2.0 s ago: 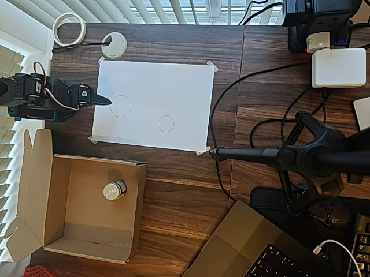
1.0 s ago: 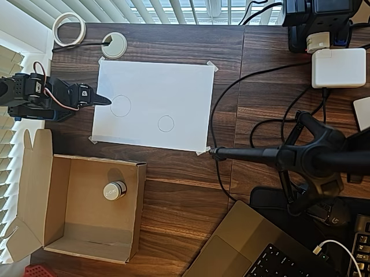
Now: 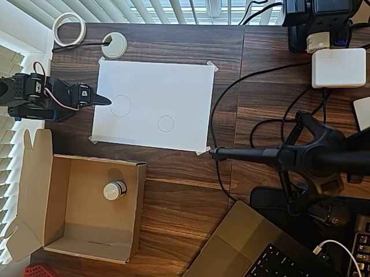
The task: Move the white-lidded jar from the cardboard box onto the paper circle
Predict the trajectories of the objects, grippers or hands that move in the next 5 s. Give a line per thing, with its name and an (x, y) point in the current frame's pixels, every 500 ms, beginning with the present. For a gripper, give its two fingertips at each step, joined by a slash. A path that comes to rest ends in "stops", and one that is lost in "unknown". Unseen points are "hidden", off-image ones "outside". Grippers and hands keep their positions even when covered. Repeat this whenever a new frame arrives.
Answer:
black robot gripper: (111, 102)/(110, 104) (111, 102)/(110, 104) (111, 102)/(110, 104) (118, 100)/(111, 104) (117, 92)/(110, 103) (118, 129)/(104, 141) (113, 180)/(93, 190) (121, 198)/(100, 210) (130, 191)/(110, 206) (130, 187)/(111, 203) (127, 185)/(108, 202)

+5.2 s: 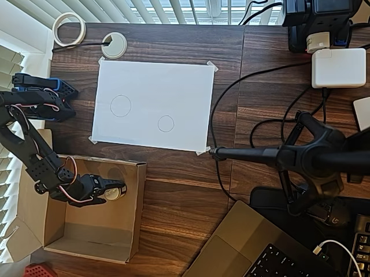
white-lidded jar: (115, 190) (115, 191) (116, 191) (114, 194) (112, 196) (124, 170) (139, 143) (154, 126) (161, 123) stops
black robot gripper: (125, 185)/(106, 201) (125, 184)/(107, 201) (127, 182)/(109, 199) (124, 186)/(107, 201) (122, 190)/(105, 204) (133, 162)/(117, 179) (147, 133)/(134, 153) (161, 117)/(154, 137) (166, 113)/(160, 133) (167, 112)/(162, 132) (168, 111)/(163, 131)

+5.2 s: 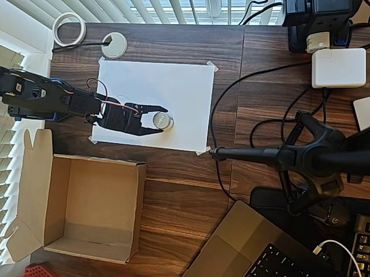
black robot gripper: (168, 111)/(164, 131) (168, 113)/(163, 133) (169, 111)/(164, 133) (150, 108)/(146, 123) (131, 104)/(128, 112) (112, 100)/(110, 102) (109, 99)/(108, 100) stops

